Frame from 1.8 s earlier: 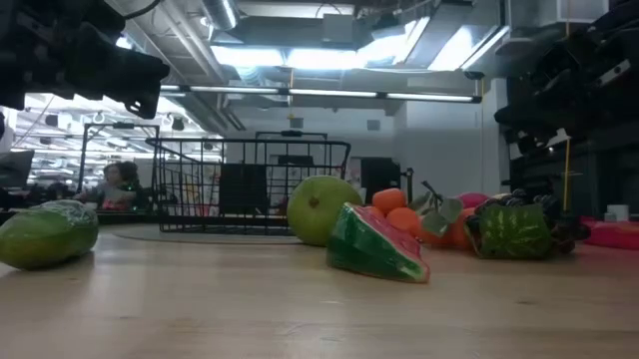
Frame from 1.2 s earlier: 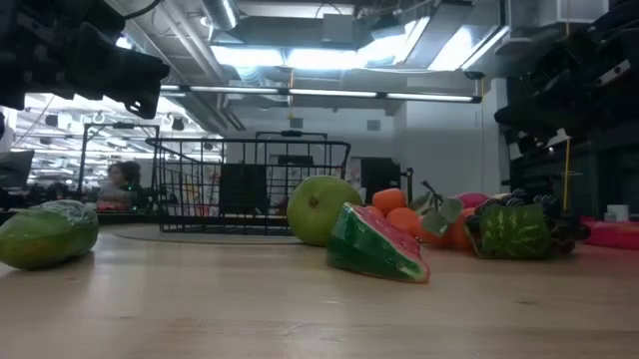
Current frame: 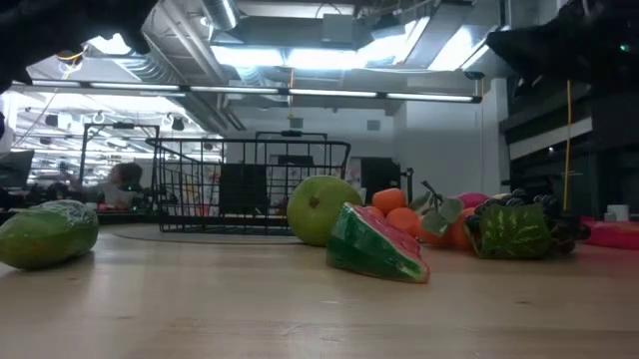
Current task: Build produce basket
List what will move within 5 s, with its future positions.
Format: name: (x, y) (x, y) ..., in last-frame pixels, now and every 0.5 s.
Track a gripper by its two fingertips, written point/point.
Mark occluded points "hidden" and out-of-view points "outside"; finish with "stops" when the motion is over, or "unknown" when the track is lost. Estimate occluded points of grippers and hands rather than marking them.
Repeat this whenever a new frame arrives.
red chili pepper: (608, 234) (608, 234) (608, 234) (608, 234) (608, 234) (608, 234) (605, 234) (587, 234) (564, 232) (557, 226) (506, 166)
red bell pepper: (471, 214) (471, 214) (471, 214) (471, 214) (471, 214) (471, 214) (471, 214) (470, 214) (461, 214) (448, 214) (430, 213)
yellow pear: (507, 216) (507, 216) (507, 216) (507, 216) (507, 216) (507, 216) hidden hidden hidden (487, 217) (485, 217)
robot's left gripper: outside outside outside outside outside (240, 6)/outside (240, 6)/outside (239, 13)/outside stops
robot's right gripper: (486, 36)/(485, 39) (488, 25)/(487, 26) outside (503, 72)/(510, 85) (571, 159)/(587, 156) (608, 204)/(621, 197) (635, 256)/outside (540, 243)/(555, 241) (523, 244)/(537, 244) (523, 244)/(531, 242) (501, 171)/(504, 170)

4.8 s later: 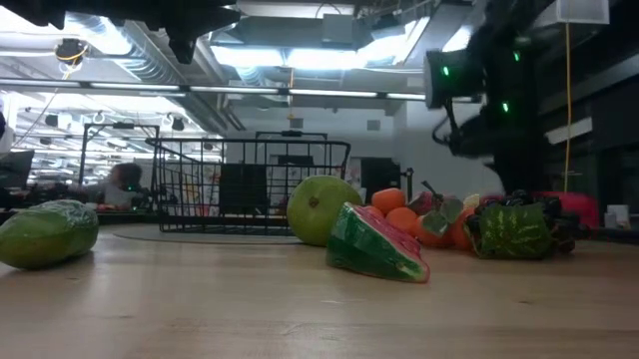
red chili pepper: (549, 207) (437, 104) (331, 26) (297, 62) (270, 104) (270, 168) (269, 220) stops
robot's left gripper: (239, 15)/(236, 1) (239, 15)/(236, 1) (237, 25)/(234, 12) (219, 81)/(214, 73) stops
robot's right gripper: (519, 213)/(523, 211) (410, 103)/(414, 103) (312, 14)/(317, 19) (275, 52)/(281, 57) (261, 89)/(269, 93) (259, 85)/(274, 93) (275, 22)/(288, 36) (357, 2)/(361, 18) (423, 25)/(424, 32) (478, 46)/(492, 49) (518, 167)/(542, 161)

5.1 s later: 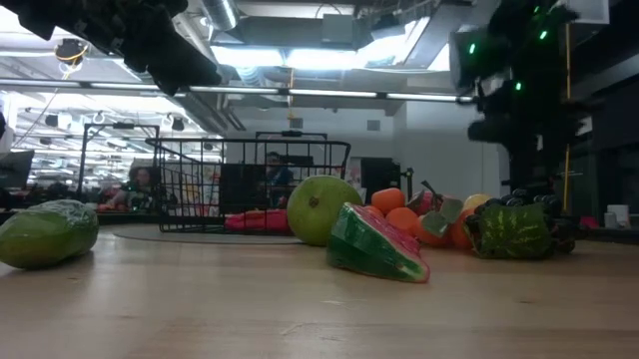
tangerine cluster with leaves: (446, 221) (446, 221) (446, 221) (450, 221) (457, 221) (471, 222) (489, 222) (491, 222) (491, 222) (492, 222) (494, 218)
tangerine cluster with leaves: (391, 214) (391, 214) (391, 214) (395, 216) (398, 217) (404, 218) stops
robot's right gripper: (527, 180)/(552, 173) (401, 158)/(419, 168) (376, 173)/(388, 178) (379, 202)/(391, 204) (381, 203)/(394, 207) (388, 205)/(396, 206) (397, 178)/(402, 180) (389, 127)/(390, 128) (440, 191)/(447, 190) (463, 204)/(475, 202) (491, 208)/(500, 207)

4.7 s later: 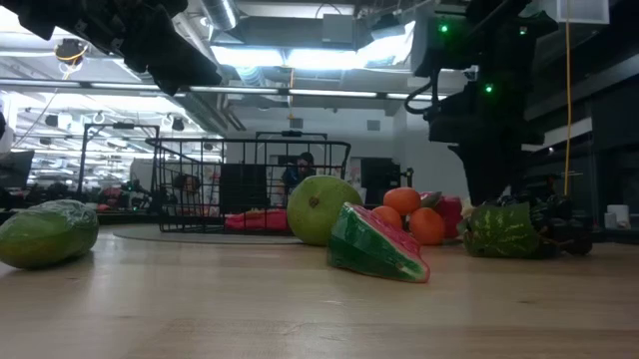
red chili pepper: (266, 221) (266, 221) (266, 221) (266, 221) (267, 221) (273, 220) (279, 220) stops
tangerine cluster with leaves: (494, 222) (494, 214) (427, 134) (310, 24) (271, 61) (267, 127) (263, 192) (262, 214) stops
dark grape bunch with green leaf: (530, 225) (540, 226) (546, 226) (547, 226) (547, 226) (547, 226) (547, 226) (549, 227) (551, 227) (557, 227) (561, 226)
robot's right gripper: (477, 206)/(491, 203) (497, 206)/(498, 206) (416, 122)/(416, 122) outside (278, 47)/(279, 48) (281, 63)/(289, 72) (311, 73)/(313, 89) (415, 199)/(413, 202) (485, 212)/(487, 213) (497, 221)/(497, 221) (496, 233)/(496, 233)

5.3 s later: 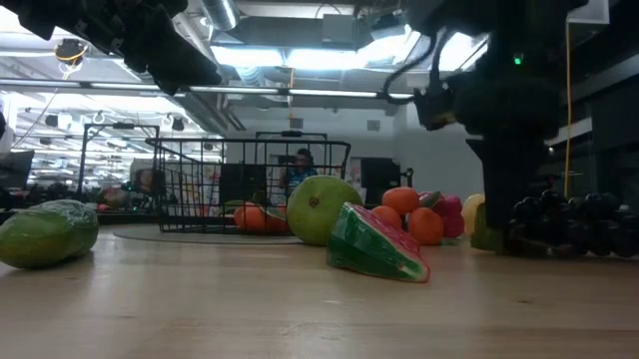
dark grape bunch with green leaf: (561, 225) (440, 172) (372, 12) (302, 6) (270, 21) (259, 88) (232, 210) stops
robot's left gripper: (220, 79)/(215, 70) (220, 79)/(215, 70) (220, 79)/(215, 70) (220, 79)/(215, 70) (220, 79)/(215, 70) (220, 79)/(215, 70) (220, 79)/(215, 70) (220, 79)/(215, 70) (221, 75)/(217, 66) outside (161, 2)/outside
robot's right gripper: (494, 225)/(495, 225) (428, 101)/(428, 101) outside outside outside (268, 18)/(268, 18) (263, 19)/(272, 29) (285, 60)/(294, 83) (375, 93)/(380, 114) (430, 95)/(432, 106) (429, 94)/(432, 105)

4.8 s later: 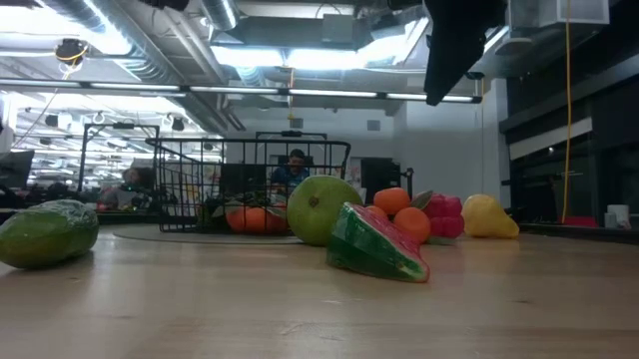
green papaya: (47, 234) (47, 234) (51, 233) (69, 227) (84, 204) (162, 139) (240, 75) (272, 106) (274, 202) stops
robot's left gripper: (166, 2)/outside (134, 99)/(104, 88) (93, 202)/(42, 205) (80, 249)/(25, 258) (56, 221)/(26, 221) (178, 79)/(165, 80) (252, 50)/(249, 49) (262, 101)/(260, 100) (221, 105)/(219, 108) (182, 101)/(177, 103) (172, 77)/(169, 72)
robot's right gripper: (430, 93)/(432, 105) (427, 95)/(430, 105) (425, 95)/(430, 105) (425, 94)/(430, 105) (425, 94)/(430, 105) (432, 94)/(435, 106) (440, 97)/(439, 107) (444, 98)/(443, 108) (449, 100)/(448, 109) (461, 115)/(464, 112) (426, 163)/(428, 162)

